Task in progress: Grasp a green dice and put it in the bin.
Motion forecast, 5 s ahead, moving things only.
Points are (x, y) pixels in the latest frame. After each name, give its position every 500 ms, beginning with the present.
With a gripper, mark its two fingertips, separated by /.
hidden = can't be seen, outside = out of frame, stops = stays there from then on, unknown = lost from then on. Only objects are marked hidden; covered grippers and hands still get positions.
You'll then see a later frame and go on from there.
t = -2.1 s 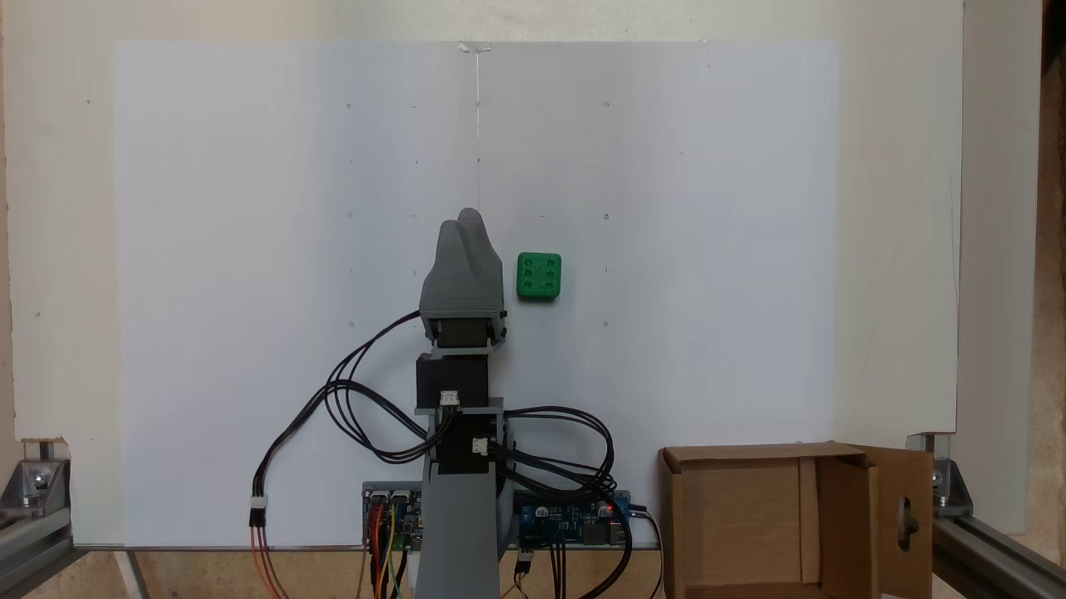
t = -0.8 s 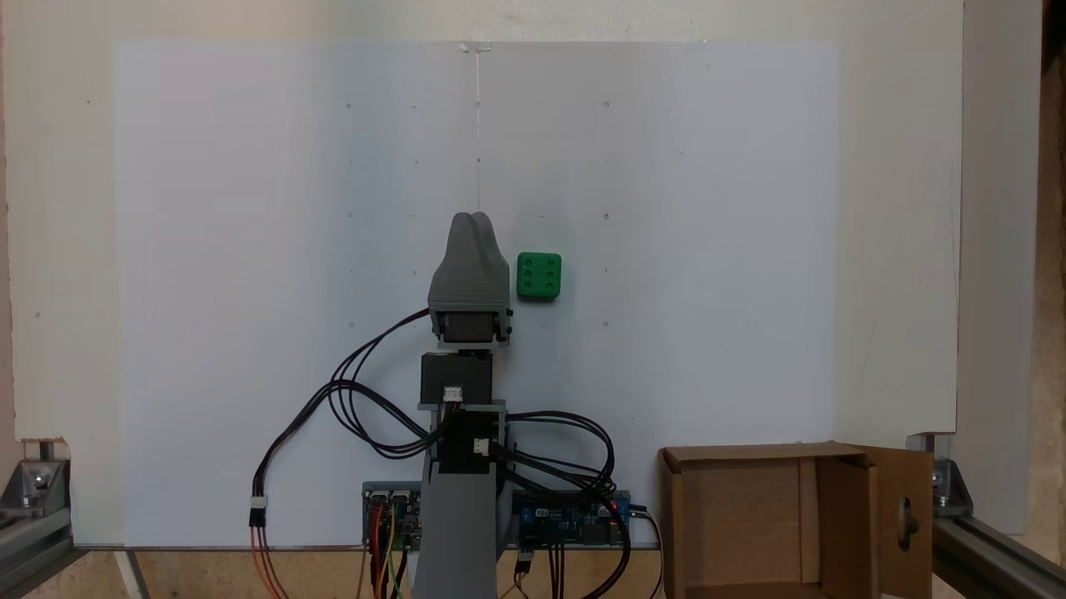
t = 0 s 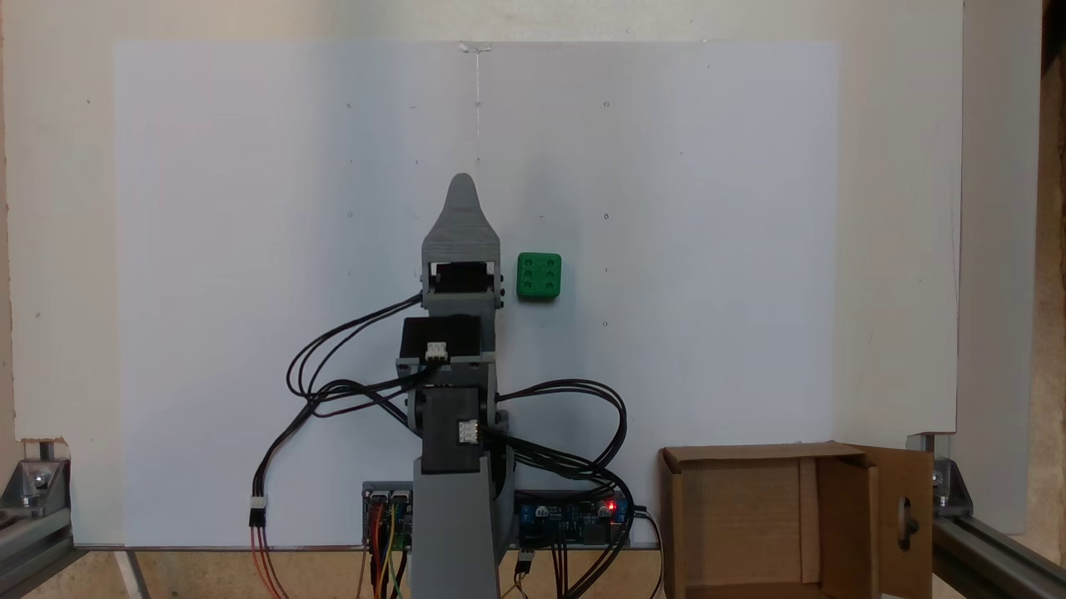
grey robot gripper: (461, 175)/(465, 200) (543, 231)/(531, 283) (561, 227)/(541, 308) (554, 233)/(545, 317) (542, 229)/(539, 313) (539, 216)/(537, 305) (539, 218)/(537, 306) (542, 217)/(539, 305) (545, 217)/(540, 304) (545, 220)/(541, 304) (544, 226)/(540, 305)

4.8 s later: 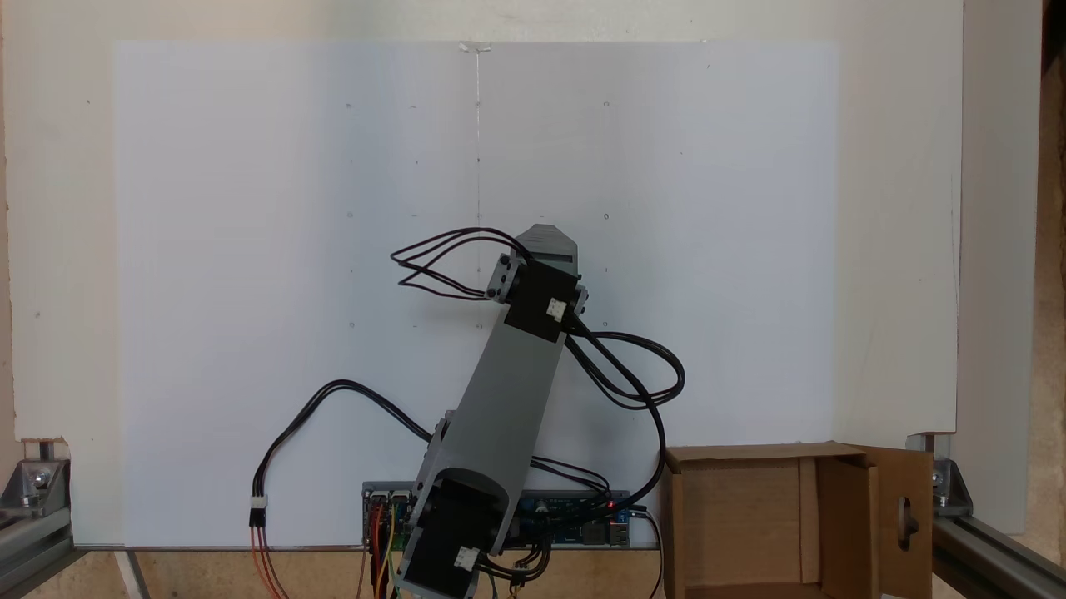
green dice: hidden hidden hidden hidden hidden hidden (774, 464) (789, 492) hidden (784, 504) (784, 504)
grey robot gripper: (543, 226)/(540, 306) (545, 225)/(541, 303) (546, 229)/(541, 301) (544, 247)/(539, 301) (576, 245)/(563, 295) (671, 314)/(641, 353) (801, 454)/(748, 475) (817, 486)/(763, 503) (927, 478)/(807, 505) (877, 240)/(807, 287) (542, 126)/(538, 152)

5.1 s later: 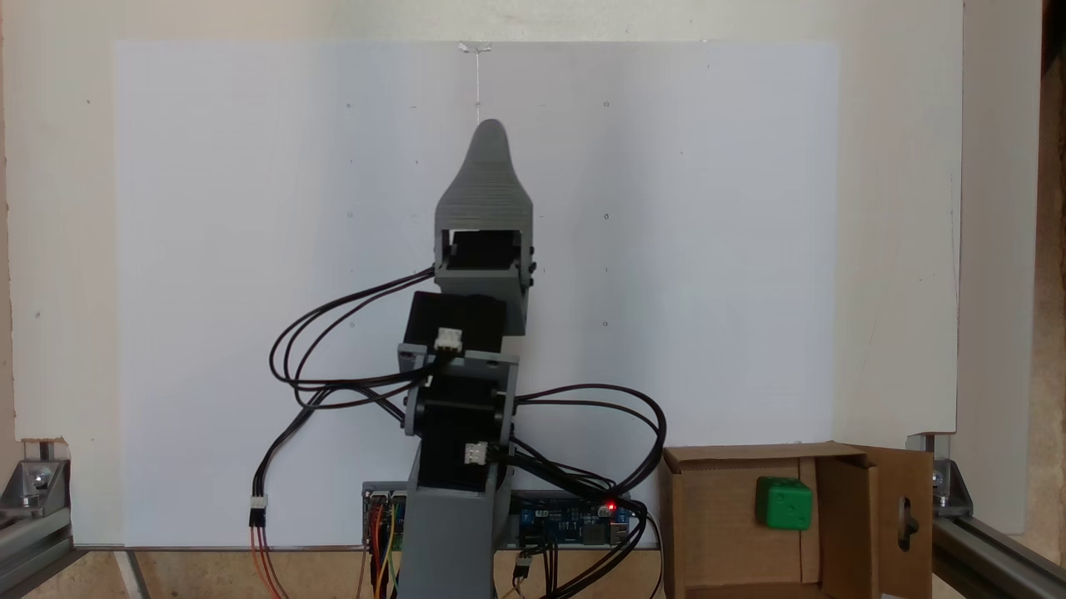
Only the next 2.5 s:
grey robot gripper: (490, 121)/(491, 143) (450, 131)/(458, 143) (456, 163)/(475, 185) (454, 199)/(474, 194) (457, 214)/(476, 210) (453, 235)/(473, 210)

